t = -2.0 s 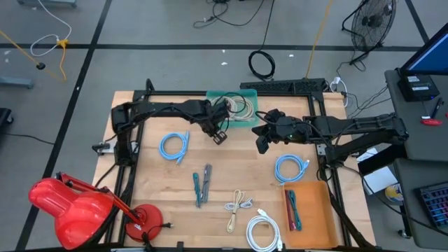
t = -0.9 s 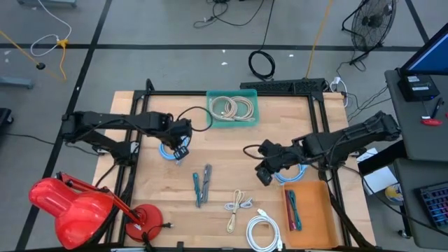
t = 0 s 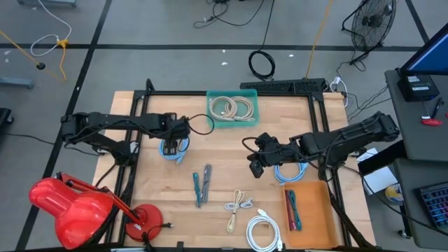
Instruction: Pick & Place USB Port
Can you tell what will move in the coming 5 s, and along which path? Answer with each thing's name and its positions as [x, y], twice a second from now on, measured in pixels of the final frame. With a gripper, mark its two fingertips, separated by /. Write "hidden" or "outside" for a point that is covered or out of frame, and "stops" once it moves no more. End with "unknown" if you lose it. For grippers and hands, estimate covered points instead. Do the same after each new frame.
coiled light blue cable: [174, 146] [174, 146] [172, 150] [180, 149] [184, 143] [208, 109] [229, 103] [228, 99] [236, 102] [240, 105] [242, 106]
robot's left gripper: [176, 130]/[175, 140] [177, 133]/[175, 144] [181, 136]/[179, 146] [178, 140]/[178, 140] [172, 139]/[172, 140] [197, 105]/[198, 105] [220, 103]/[220, 103] [219, 99]/[219, 99] [226, 107]/[226, 107] [230, 104]/[230, 105] [230, 104]/[230, 104]
robot's right gripper: [247, 158]/[247, 158] [243, 157]/[243, 157] [240, 159]/[240, 159] [240, 159]/[240, 159] [240, 159]/[240, 159] [238, 156]/[238, 156] [254, 131]/[254, 131] [269, 119]/[269, 119] stops

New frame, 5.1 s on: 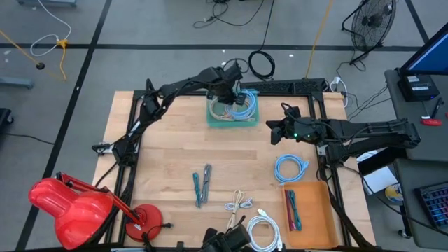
robot's left gripper: [231, 104]/[232, 104] [230, 104]/[233, 104] [230, 104]/[233, 105] [226, 110]/[231, 112] [231, 104]/[237, 105] [230, 102]/[236, 104] [232, 97]/[237, 99] [233, 123]/[233, 123] [222, 148]/[222, 148] [217, 164]/[217, 165] [211, 176]/[211, 176]
robot's right gripper: [266, 122]/[266, 122] [266, 122]/[266, 122] [266, 121]/[266, 121] [266, 121]/[266, 121] [266, 120]/[266, 120] [266, 120]/[266, 120] [266, 120]/[266, 120] [264, 129]/[264, 129] [268, 142]/[268, 142] [263, 155]/[263, 155] [252, 174]/[252, 174]

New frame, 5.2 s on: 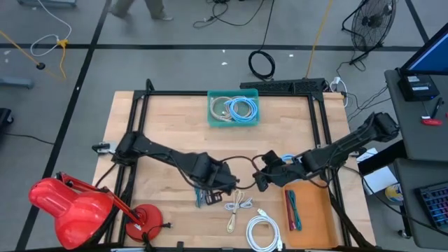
gray cable bundle: [206, 183] [206, 183] [206, 183] [206, 183] [210, 177] [227, 156] [241, 141] [243, 148] [245, 151] [256, 155] [290, 185]
robot's left gripper: [208, 180]/[208, 180] [209, 183]/[209, 183] [215, 175]/[216, 176] [204, 174]/[212, 179] [203, 182]/[206, 184] [232, 153]/[232, 154] [243, 141]/[243, 141] [244, 149]/[244, 149] [248, 153]/[248, 153] [239, 153]/[241, 156] [226, 151]/[228, 153]
robot's right gripper: [253, 176]/[253, 176] [259, 167]/[259, 167] [268, 156]/[268, 156] [270, 156]/[270, 156] [273, 154]/[273, 154] [271, 154]/[271, 154] [256, 144]/[256, 139] [245, 146]/[245, 140] [243, 143]/[243, 140] [249, 143]/[249, 142] [289, 180]/[289, 180]

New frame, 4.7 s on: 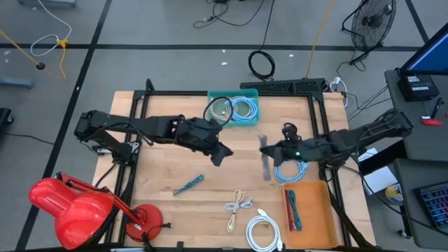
gray cable bundle: [265, 157] [303, 199] [306, 205] [306, 207] stops
robot's left gripper: [231, 151]/[233, 153] [226, 150]/[228, 153] [225, 150]/[228, 153] [225, 151]/[228, 154] [226, 149]/[228, 152] [226, 150]/[228, 153] [225, 152]/[228, 155] [225, 152]/[228, 155] [225, 151]/[228, 154] [225, 151]/[228, 154] [224, 159]/[225, 163]
robot's right gripper: [260, 149]/[260, 148] [297, 191]/[298, 191] [304, 198]/[304, 198] [304, 199]/[304, 199] [301, 202]/[306, 201] [311, 204]/[312, 203] [313, 205]/[314, 205] [310, 206]/[310, 206] [308, 205]/[308, 205] [302, 208]/[302, 208] [283, 191]/[283, 191]

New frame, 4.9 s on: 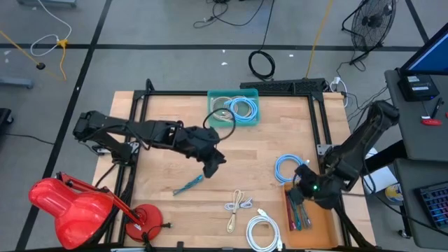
teal cable bundle: [189, 185] [189, 185] [189, 185] [189, 185] [189, 185] [194, 182] [212, 166] [230, 149] [241, 138] [245, 139] [247, 138]
robot's left gripper: [225, 157]/[226, 161] [204, 169]/[206, 173] [181, 178]/[184, 183] [177, 182]/[181, 191] [178, 186]/[181, 195] [180, 187]/[180, 188] [219, 175]/[219, 175] [240, 152]/[240, 152] [241, 150]/[241, 150] [246, 151]/[246, 151] [248, 149]/[248, 149]
robot's right gripper: [287, 195]/[287, 195] [269, 171]/[269, 171] [264, 164]/[264, 163] [262, 160]/[263, 158] [262, 160]/[263, 157] [262, 160]/[263, 157] [262, 153]/[262, 151] [256, 142]/[256, 139] [247, 145]/[247, 140] stops

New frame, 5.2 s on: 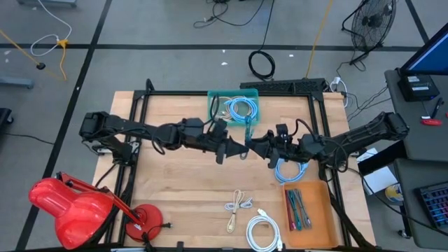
teal cable bundle: [247, 137] [255, 134] [275, 170] [291, 199] [302, 202] [311, 204] [312, 206] [308, 208] [305, 208] stops
robot's left gripper: [249, 150]/[249, 150] [240, 173]/[239, 174] [235, 185]/[234, 186] [231, 187]/[231, 188] stops
robot's right gripper: [246, 142]/[246, 141] [254, 139]/[254, 138] [276, 177]/[276, 177] [298, 202]/[298, 202] [313, 213]/[313, 213] [317, 204]/[318, 204] [314, 209]/[315, 209] [312, 211]/[312, 211] [312, 212]/[313, 212] [305, 211]/[306, 211] [305, 213]/[307, 212]

